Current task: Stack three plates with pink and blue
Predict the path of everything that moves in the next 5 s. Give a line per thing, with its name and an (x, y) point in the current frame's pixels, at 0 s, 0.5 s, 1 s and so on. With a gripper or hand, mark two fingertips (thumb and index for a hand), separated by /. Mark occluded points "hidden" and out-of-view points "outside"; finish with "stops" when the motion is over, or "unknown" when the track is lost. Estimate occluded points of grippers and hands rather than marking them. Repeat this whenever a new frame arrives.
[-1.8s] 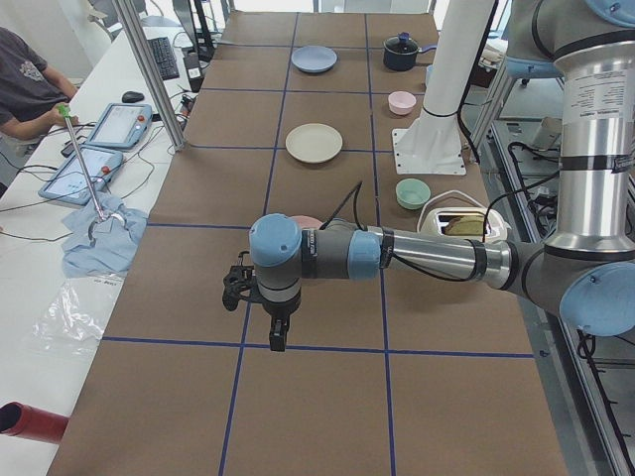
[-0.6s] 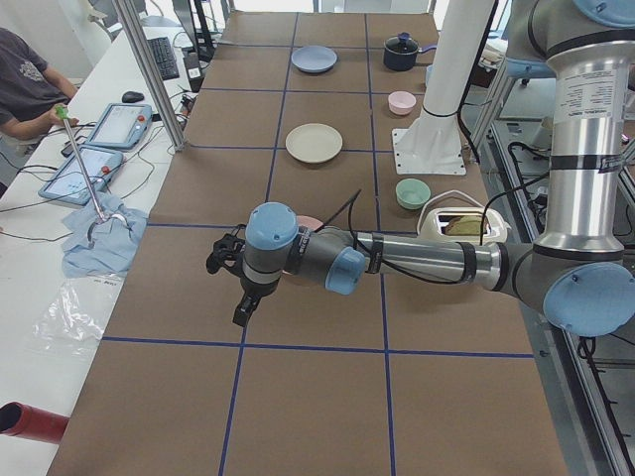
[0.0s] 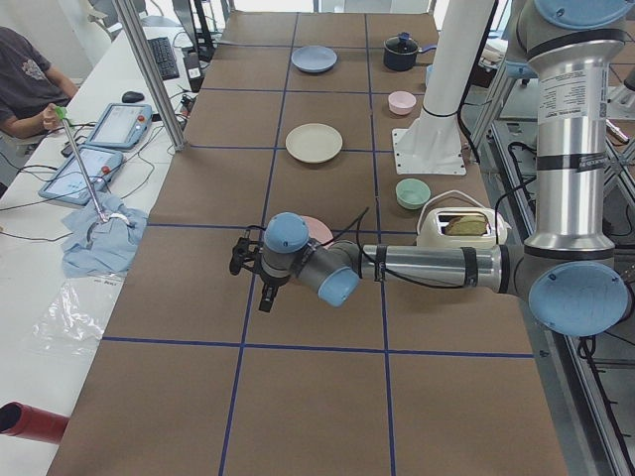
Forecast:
pink plate: (299, 244) (299, 244) (299, 244) (299, 244) (297, 230) (296, 215) (295, 199) (292, 172) (289, 145) (288, 131) (289, 131)
hand on the left: (56, 110)/(59, 119) (76, 106)/(80, 110) (96, 102)/(101, 102) (116, 99)/(123, 93) (114, 98)/(122, 92) (109, 98)/(118, 92) stops
robot's left gripper: (267, 303)/(276, 273) (299, 289)/(301, 261) (299, 285)/(300, 261) (300, 281)/(302, 262) (304, 277)/(305, 273) (306, 266)/(306, 264) (294, 232)/(294, 231) (286, 181)/(286, 179) (295, 162)/(295, 160) (296, 157)/(296, 155) (296, 156)/(296, 155)
robot's right gripper: outside (324, 0)/outside (323, 3)/outside (323, 3)/outside (323, 2)/outside (322, 5)/outside (318, 16)/(319, 8) (312, 26)/(311, 18) (311, 35)/(310, 27) (317, 48)/(315, 40) (318, 51)/(317, 47)

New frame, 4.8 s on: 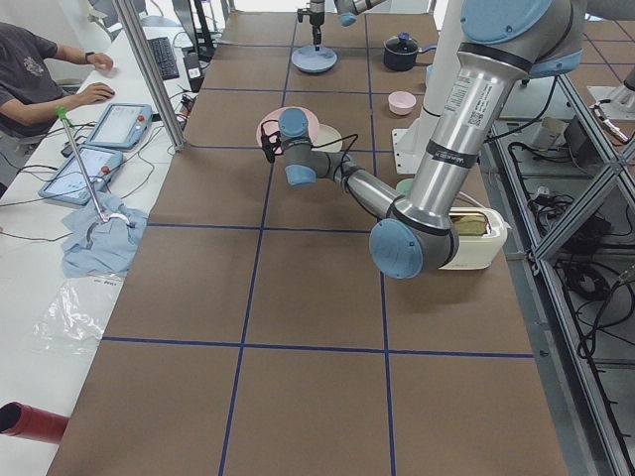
pink plate: (288, 130) (291, 133) (299, 136) (315, 139) stops
blue plate: (314, 59) (316, 57) (316, 53) (312, 45) (309, 44) (306, 42) (304, 42) (304, 76) (305, 110) (311, 128) (314, 135)
hand on the right: (102, 67)/(109, 68) (133, 56)/(142, 55) (153, 48)/(164, 45) (152, 48)/(161, 44) (151, 48)/(160, 44) (151, 48)/(159, 44) (150, 48)/(158, 44) (144, 52)/(152, 48) (137, 56)/(146, 52) stops
robot's left gripper: (297, 156)/(296, 155) (297, 157)/(297, 156) (308, 160)/(308, 159) (325, 160)/(325, 159) (327, 155)/(327, 154) (323, 155)/(322, 153) (317, 165)/(312, 145) (307, 163)/(306, 141) (296, 169)/(297, 146) stops
robot's right gripper: (318, 51)/(316, 44) (317, 50)/(317, 49) (315, 41)/(315, 41) (312, 37)/(312, 37) (311, 35)/(311, 35) (311, 35)/(311, 35) (306, 33)/(306, 33) (300, 56)/(300, 56) (307, 97)/(307, 97) (316, 116)/(316, 116) (315, 118)/(316, 115)

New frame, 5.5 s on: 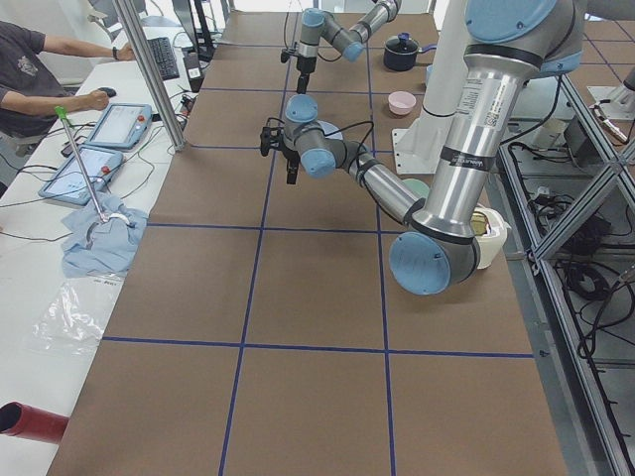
robot's left gripper: (290, 182)/(292, 159) (273, 226)/(282, 202) (265, 278)/(282, 255) (265, 307)/(281, 281) (275, 331)/(289, 302) (288, 355)/(301, 321) (293, 360)/(306, 325) (292, 359)/(305, 324) (293, 359)/(304, 325) (296, 355)/(301, 319) (297, 353)/(300, 317)
robot's right gripper: (300, 103)/(303, 96) (294, 79)/(294, 68) (304, 46)/(301, 36) (312, 31)/(311, 23) (315, 19)/(317, 11) (318, 12)/(321, 5) (322, 7)/(323, 1) stops

